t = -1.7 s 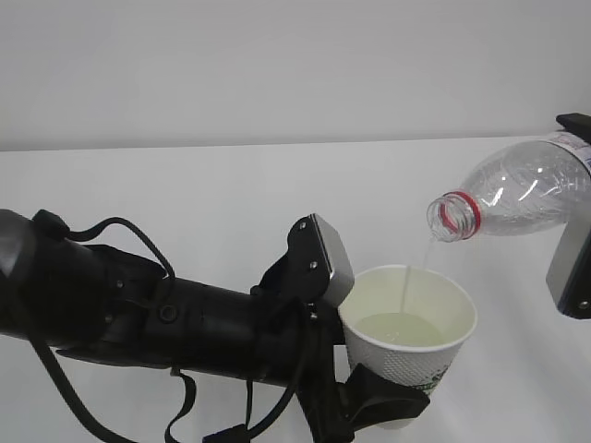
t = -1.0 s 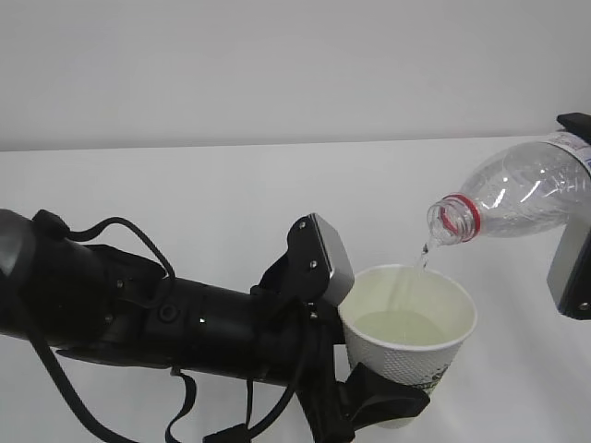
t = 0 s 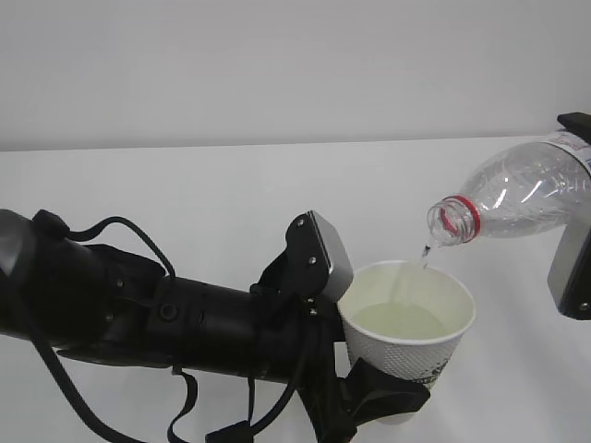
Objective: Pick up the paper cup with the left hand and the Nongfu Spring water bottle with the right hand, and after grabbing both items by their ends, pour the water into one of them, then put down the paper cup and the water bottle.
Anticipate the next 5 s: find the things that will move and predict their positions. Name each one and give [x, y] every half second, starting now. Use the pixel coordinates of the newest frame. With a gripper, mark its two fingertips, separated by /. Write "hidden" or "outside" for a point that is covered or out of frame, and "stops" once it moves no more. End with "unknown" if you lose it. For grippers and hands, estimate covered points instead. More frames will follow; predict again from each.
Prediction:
white paper cup: [404, 338] [404, 338] [402, 326] [402, 319] [404, 308] [405, 303] stops
clear water bottle with red label: [551, 181] [552, 180] [554, 175] [562, 160] [577, 135] [589, 121] [585, 118] [582, 128] [564, 145] [545, 170] [523, 181]
robot's left gripper: [394, 341]/[419, 394] [394, 341]/[419, 393] [392, 329]/[419, 379] [391, 323]/[419, 372] [398, 312]/[428, 359] [402, 307]/[432, 353] stops
robot's right gripper: [553, 169]/[567, 122] [554, 169]/[569, 122] [552, 168]/[571, 121] [547, 167]/[578, 120] [542, 161]/[584, 122] [544, 156]/[589, 125] [546, 141]/outside [553, 137]/outside [527, 148]/[571, 140] [501, 199]/[541, 193] [474, 205]/[510, 199]

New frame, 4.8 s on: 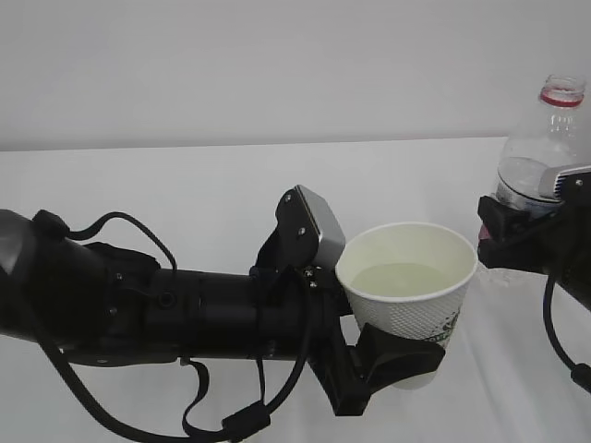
white paper cup: [405, 301] [405, 301] [405, 302] [405, 302] [405, 302] [404, 302] [402, 295] [395, 284] [381, 266] [366, 249] [354, 260]
clear water bottle with red label: [533, 184] [502, 176] [485, 177] [480, 178] stops
robot's left gripper: [404, 306]/[434, 353] [404, 307]/[434, 353] [403, 307]/[433, 353] [402, 307]/[432, 353] [401, 308]/[432, 354] [401, 308]/[432, 354] [401, 307]/[431, 353] [399, 293]/[432, 333] [394, 282]/[426, 319] [363, 249]/[394, 278] [355, 265]/[383, 302]
robot's right gripper: [484, 208]/[521, 201] [459, 199]/[493, 193] [444, 195]/[476, 190] [439, 196]/[481, 189] [435, 194]/[487, 186] [445, 204]/[498, 196] [461, 211]/[517, 200] [490, 183]/[547, 171] [537, 194]/outside [526, 232]/[583, 213] [526, 233]/[582, 213]

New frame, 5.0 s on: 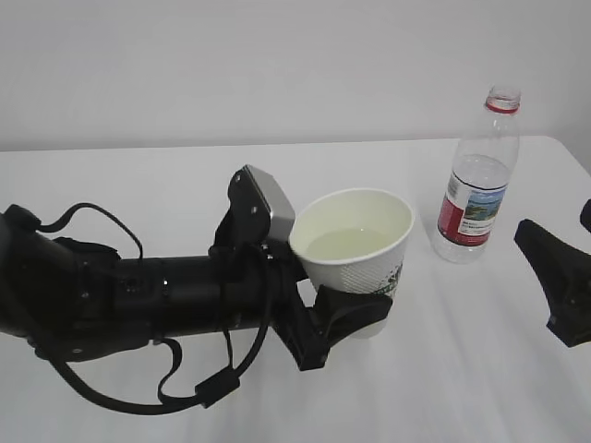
white paper cup: [354, 260] [289, 260] [209, 257] [154, 235] [121, 222] [119, 223] [117, 224] [115, 225] [113, 225] [118, 226] [127, 227]
robot's left gripper: [355, 265]/[383, 302] [293, 265]/[322, 296] [211, 263]/[244, 281] [153, 241]/[193, 248] [107, 239]/[150, 238] [100, 252]/[143, 249] [114, 242]/[153, 239] [108, 241]/[147, 237] [108, 244]/[148, 241] [114, 243]/[157, 241] [119, 242]/[169, 241]

